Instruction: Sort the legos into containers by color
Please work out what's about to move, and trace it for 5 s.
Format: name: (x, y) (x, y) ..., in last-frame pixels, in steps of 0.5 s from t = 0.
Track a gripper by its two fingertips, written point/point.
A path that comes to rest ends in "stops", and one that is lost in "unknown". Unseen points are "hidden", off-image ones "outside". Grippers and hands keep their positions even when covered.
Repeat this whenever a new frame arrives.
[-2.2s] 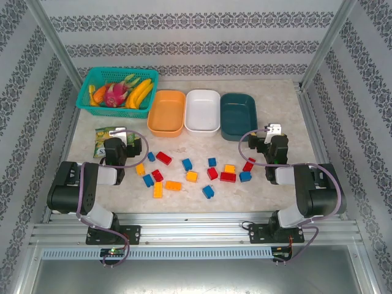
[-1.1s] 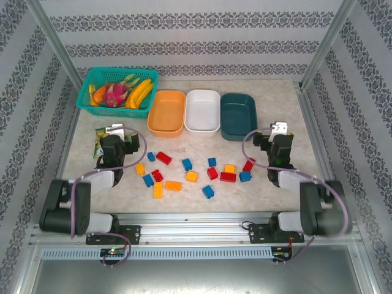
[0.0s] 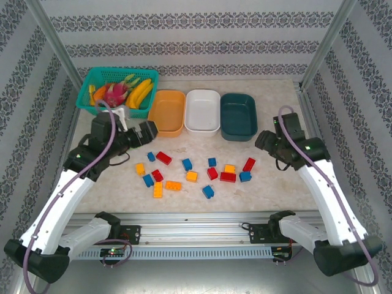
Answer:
long red lego brick: (249, 165) (249, 165) (248, 155) (247, 144) (243, 127) (239, 121) stops
robot's left gripper: (134, 134)/(155, 128) (172, 154)/(192, 155) (175, 153)/(194, 153) (177, 150)/(196, 149) (181, 116)/(200, 110) (194, 101)/(214, 95) (187, 107)/(208, 102) (146, 149)/(164, 141) (142, 158)/(155, 152) (146, 158)/(155, 154) (149, 158)/(154, 155)
robot's right gripper: (262, 142)/(279, 151) (245, 160)/(259, 167) (245, 162)/(255, 167) (247, 159)/(252, 161) (241, 119)/(247, 121) (235, 118)/(241, 120) (232, 114)/(243, 118) (214, 133)/(228, 134) (193, 161)/(209, 158) (188, 157)/(205, 153) (188, 156)/(205, 154)

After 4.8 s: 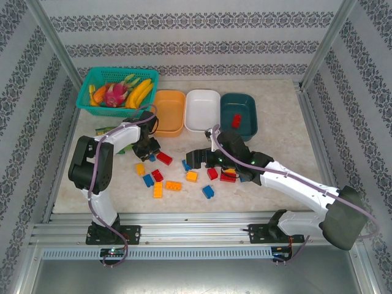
small blue lego brick: (151, 157) (149, 146) (155, 137) (160, 128) (166, 119) (166, 119) (166, 119) (166, 119) hidden hidden (166, 119)
square orange lego brick: (230, 168) (230, 168) (230, 168) (230, 168) (230, 168) (230, 168) (230, 168) (230, 168) hidden hidden (203, 117)
robot's left gripper: (148, 158)/(155, 155) (147, 147)/(151, 145) (158, 112)/(162, 110) (161, 119)/(169, 117) (157, 104)/(170, 100) (145, 103)/(163, 97) (155, 155)/(172, 151) (161, 162)/(178, 159) (164, 162)/(180, 159) (156, 132)/(174, 124) (155, 119)/(173, 109)
robot's right gripper: (187, 157)/(204, 154) (189, 151)/(206, 148) (197, 122)/(216, 123) (202, 119)/(220, 123) (212, 124)/(231, 127) (221, 140)/(240, 143) (224, 160)/(240, 163) (225, 166)/(239, 168) (227, 167)/(235, 169) (208, 129)/(217, 130) (201, 114)/(209, 115)

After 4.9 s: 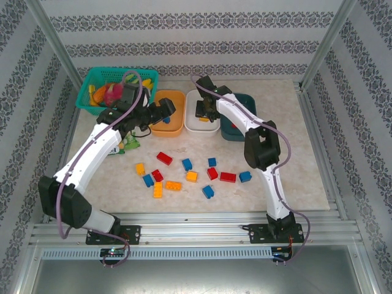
blue lego brick: (148, 181) (148, 181) (148, 181) (148, 181) (148, 181) (148, 181) (146, 175) (148, 139) (161, 119) (160, 126) (160, 126)
robot's left gripper: (155, 120)/(172, 109) (158, 120)/(175, 111) (147, 129)/(165, 120) (133, 182)/(149, 173) (138, 187)/(152, 178) (142, 184)/(152, 178) (142, 183)/(149, 180) (145, 140)/(151, 138) (157, 119)/(163, 118) (157, 127)/(164, 127) (155, 116)/(169, 116)
robot's right gripper: (201, 115)/(209, 116) (198, 114)/(209, 116) (197, 96)/(209, 97) (186, 162)/(197, 157) (182, 173)/(193, 167) (182, 174)/(193, 167) (180, 173)/(191, 166) (185, 141)/(198, 138) (193, 119)/(206, 120) (198, 118)/(211, 120) (217, 133)/(230, 138)

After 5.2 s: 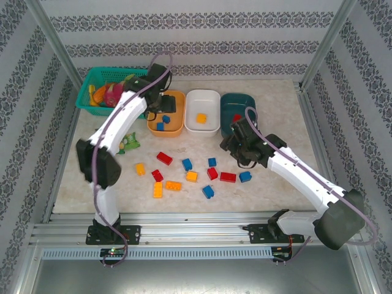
long red lego brick: (228, 177) (228, 177) (228, 177) (228, 166) (229, 153) (229, 140) (230, 127) (228, 127) stops
blue lego brick: (187, 164) (187, 164) (187, 164) (187, 164) (187, 164) (187, 164) (187, 164) (187, 164) (187, 164) (187, 164) (186, 156)
robot's left gripper: (154, 110)/(170, 109) (163, 150)/(180, 153) (165, 150)/(182, 153) (167, 150)/(183, 152) (182, 131)/(198, 130) (189, 123)/(204, 119) (189, 123)/(204, 119) (177, 124)/(193, 119) (167, 159)/(183, 153) (179, 168)/(194, 163) (184, 165)/(191, 162)
robot's right gripper: (225, 146)/(236, 155) (230, 167)/(235, 181) (228, 172)/(231, 185) (229, 171)/(231, 178) (238, 114)/(244, 119) (226, 119)/(232, 121) (226, 125)/(234, 128) (228, 106)/(238, 109) (209, 164)/(222, 160) (211, 175)/(225, 170) (211, 175)/(224, 170)

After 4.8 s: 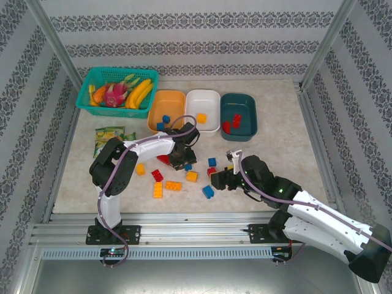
blue lego brick: (187, 165) (186, 143) (171, 116) (173, 126) stops
short red lego brick: (212, 173) hidden (212, 173) (212, 173) (212, 173) (212, 173) (212, 173) (212, 173) (213, 171) (215, 166) (220, 156)
robot's left gripper: (183, 167)/(192, 164) (183, 145)/(189, 143) (168, 117)/(175, 115) (168, 127)/(177, 125) (166, 122)/(179, 119) (153, 97)/(171, 92) (144, 140)/(162, 135) (139, 164)/(156, 156) (141, 171)/(157, 163) (142, 170)/(157, 162) (158, 144)/(174, 136)
robot's right gripper: (211, 175)/(225, 170) (206, 165)/(219, 159) (193, 135)/(207, 134) (192, 130)/(206, 132) (195, 131)/(209, 132) (213, 137)/(229, 137) (221, 147)/(236, 148) (210, 159)/(225, 158) (209, 178)/(222, 173) (208, 173)/(214, 171) (230, 134)/(236, 134)

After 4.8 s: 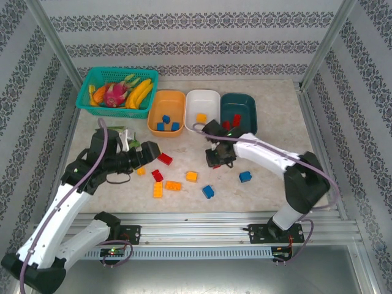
short red lego brick: (216, 163) (228, 145) (238, 130) (238, 130) (238, 131) (238, 131) hidden hidden (238, 131) (238, 131) hidden
small orange lego brick: (140, 169) (140, 169) (140, 169) (140, 169) (140, 169) (140, 169) (150, 146) (169, 123) (190, 118) (197, 124) (198, 126)
robot's left gripper: (145, 161)/(161, 152) (174, 131)/(191, 124) (185, 119)/(203, 113) (171, 125)/(190, 119) (133, 163)/(151, 157) (135, 172)/(147, 168) (138, 167)/(145, 165) (169, 122)/(176, 121) (190, 115)/(196, 115) (192, 125)/(200, 125) (190, 116)/(203, 115)
robot's right gripper: (213, 163)/(219, 161) (239, 120)/(246, 121) (235, 129)/(241, 130) (231, 123)/(242, 125) (184, 153)/(197, 148) (177, 164)/(190, 159) (178, 162)/(191, 158) (209, 126)/(223, 128) (218, 118)/(232, 122) (217, 118)/(231, 122) (222, 122)/(237, 125)

